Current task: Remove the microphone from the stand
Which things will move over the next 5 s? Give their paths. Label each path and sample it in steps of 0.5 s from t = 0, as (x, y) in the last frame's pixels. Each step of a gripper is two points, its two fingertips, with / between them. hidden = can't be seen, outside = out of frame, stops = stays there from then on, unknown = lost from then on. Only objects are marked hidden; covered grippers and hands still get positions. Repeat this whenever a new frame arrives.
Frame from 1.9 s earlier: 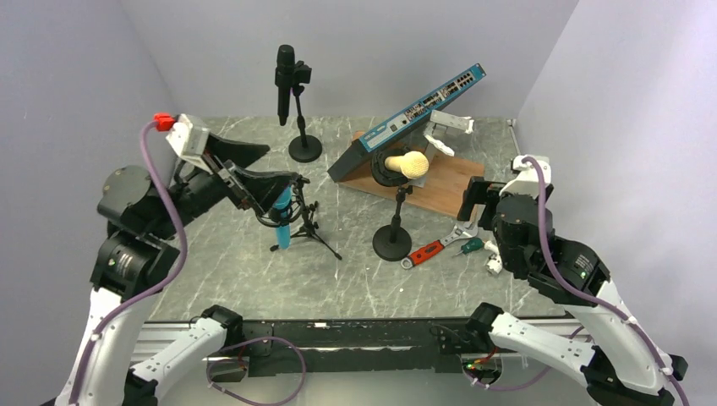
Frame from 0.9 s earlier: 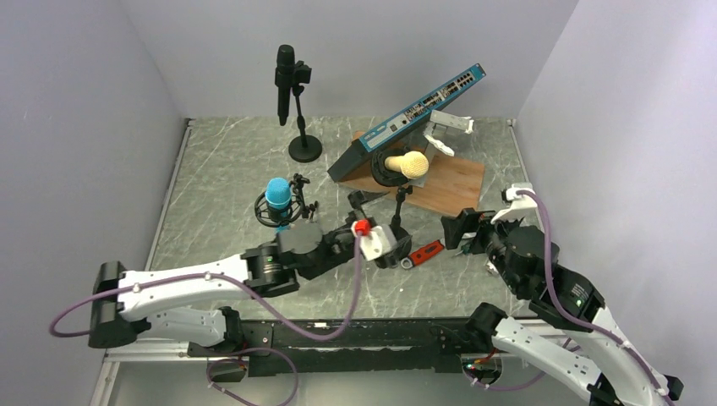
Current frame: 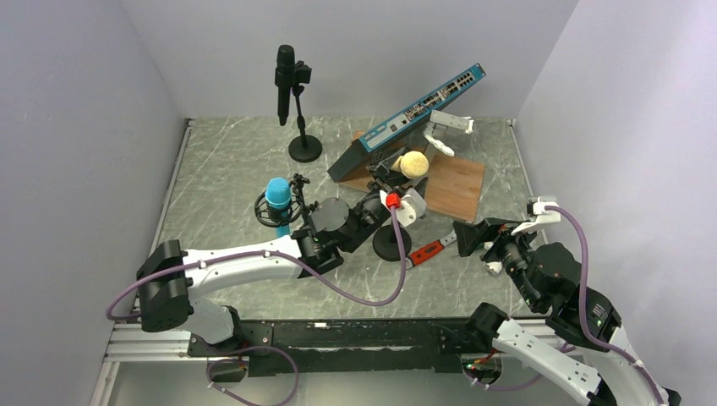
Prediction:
beige microphone: (408, 165) (411, 167) (414, 149) (309, 109) (224, 126) (192, 169) (210, 203) (232, 200) (241, 199) stops
robot's left gripper: (405, 149)/(428, 175) (410, 151)/(424, 167) (419, 140)/(432, 160) (293, 78)/(310, 89) (200, 72)/(220, 67) (175, 171)/(193, 167) (202, 175)/(217, 173) (227, 183)/(241, 182) (239, 187)/(252, 185) (239, 186)/(259, 184) (224, 169)/(254, 166)
robot's right gripper: (456, 220)/(491, 218) (457, 220)/(492, 218) (456, 220)/(492, 219) (452, 221)/(487, 218) (446, 222)/(480, 219) (445, 220)/(479, 217) (436, 220)/(471, 215) (434, 216)/(469, 212) (427, 219)/(460, 214) (424, 222)/(458, 218) (425, 226)/(458, 221)

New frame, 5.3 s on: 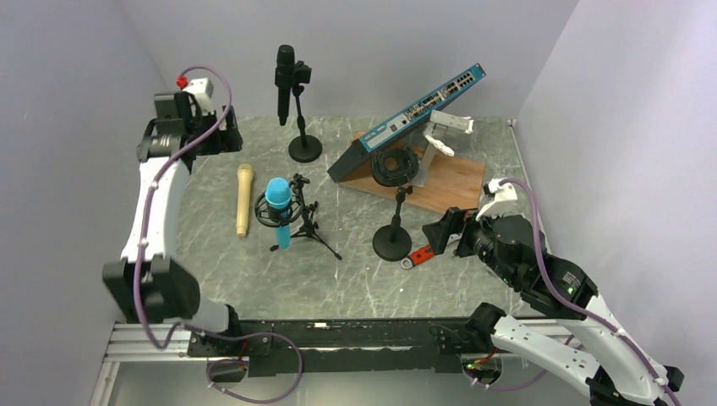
robot's left gripper: (208, 144)/(242, 141) (240, 123)/(268, 133) (255, 121)/(279, 137) (261, 122)/(284, 139) (265, 125)/(288, 143) (267, 126)/(290, 144) stops
robot's right gripper: (424, 225)/(458, 221) (401, 208)/(430, 205) (399, 186)/(424, 187) (396, 186)/(413, 186) (397, 188)/(409, 188) (398, 188)/(408, 188) (399, 192)/(408, 192) (395, 199)/(404, 200) (394, 203)/(402, 205) (393, 212)/(403, 214) (396, 228)/(422, 234)

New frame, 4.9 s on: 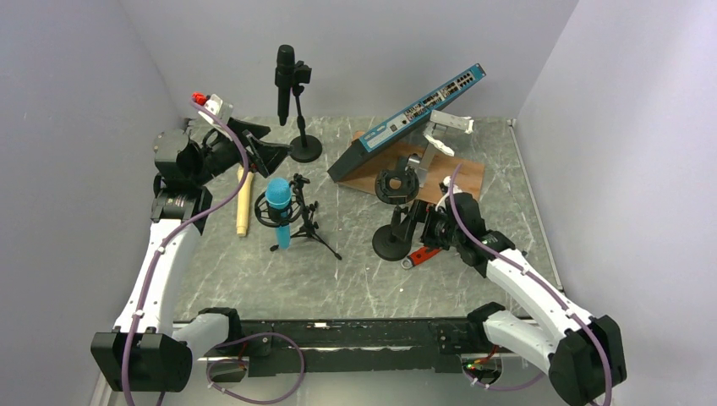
blue microphone: (280, 211) (280, 211) (280, 211) (280, 211) (280, 211) (280, 211) (280, 211) (280, 211) (279, 208) (270, 184) (261, 161)
robot's left gripper: (270, 129)/(292, 147) (269, 129)/(291, 147) (260, 128)/(288, 146) (222, 170)/(257, 194) (241, 221)/(265, 244) (235, 204)/(265, 212) (248, 195)/(281, 205) (273, 181)/(303, 193) (268, 181)/(300, 192) (270, 190)/(293, 197) (268, 156)/(292, 166)
robot's right gripper: (395, 230)/(421, 236) (406, 228)/(434, 232) (405, 208)/(433, 205) (395, 207)/(419, 198) (327, 268)/(342, 242) (329, 265)/(347, 239) (324, 265)/(343, 240) (326, 260)/(346, 236) (334, 259)/(354, 234) stops

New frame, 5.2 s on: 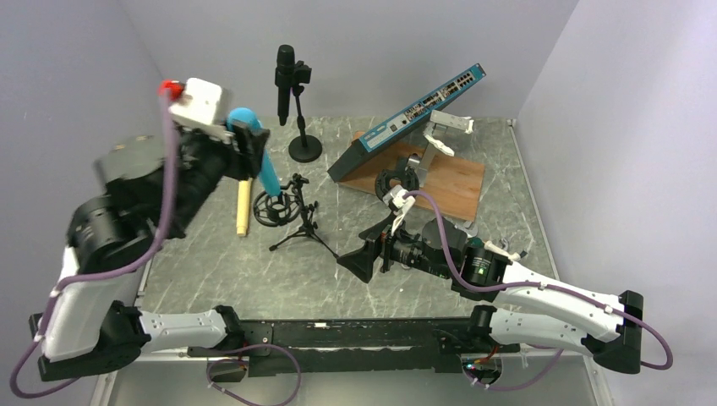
blue microphone: (257, 150) hidden (192, 207) (202, 218) (218, 233) (223, 238) stops
robot's left gripper: (239, 120)/(267, 130) (148, 108)/(181, 110) (136, 154)/(163, 148) (186, 195)/(206, 191) (203, 211)/(221, 208) (208, 218)/(225, 214) (208, 218)/(231, 213) (209, 216)/(234, 210) (207, 204)/(237, 197) (222, 182)/(256, 180) (216, 197)/(250, 194)
robot's right gripper: (338, 257)/(359, 234) (338, 257)/(359, 235) (335, 260)/(356, 237) (335, 259)/(356, 237) (328, 260)/(351, 238) (329, 259)/(351, 237) (331, 258)/(353, 236) (331, 258)/(353, 236) (331, 258)/(353, 237) (342, 234)/(370, 213) (346, 220)/(377, 200)

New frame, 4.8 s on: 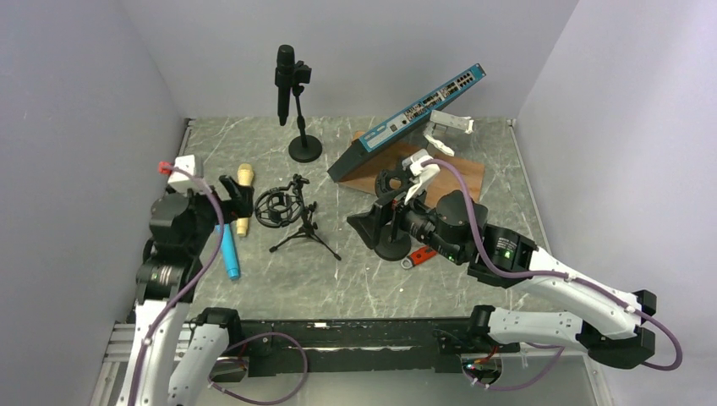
robot's left gripper: (217, 192)/(251, 187) (241, 205)/(268, 210) (253, 209)/(276, 216) (255, 212)/(278, 219) (241, 222)/(268, 228) (229, 232)/(258, 237) (215, 240)/(247, 243) stops
robot's right gripper: (349, 216)/(380, 196) (332, 225)/(362, 207) (329, 206)/(355, 194) (319, 230)/(339, 209) (308, 232)/(324, 212) (296, 217)/(306, 201) (297, 200)/(297, 200) (304, 207)/(306, 206) (293, 219)/(319, 212) (307, 258)/(330, 234) (310, 245)/(325, 226)

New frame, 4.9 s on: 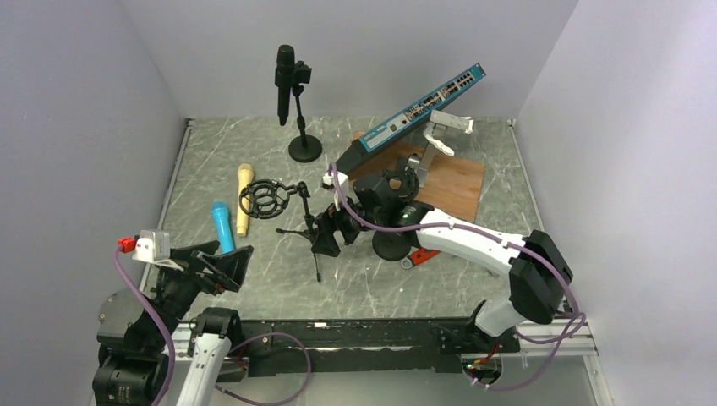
robot's right gripper: (313, 249)/(328, 229) (311, 238)/(325, 225) (307, 233)/(315, 223) (310, 230)/(314, 226) (308, 231)/(312, 227) (308, 231)/(312, 226) (307, 247)/(321, 234) (310, 232)/(325, 223) (311, 231)/(317, 227) stops

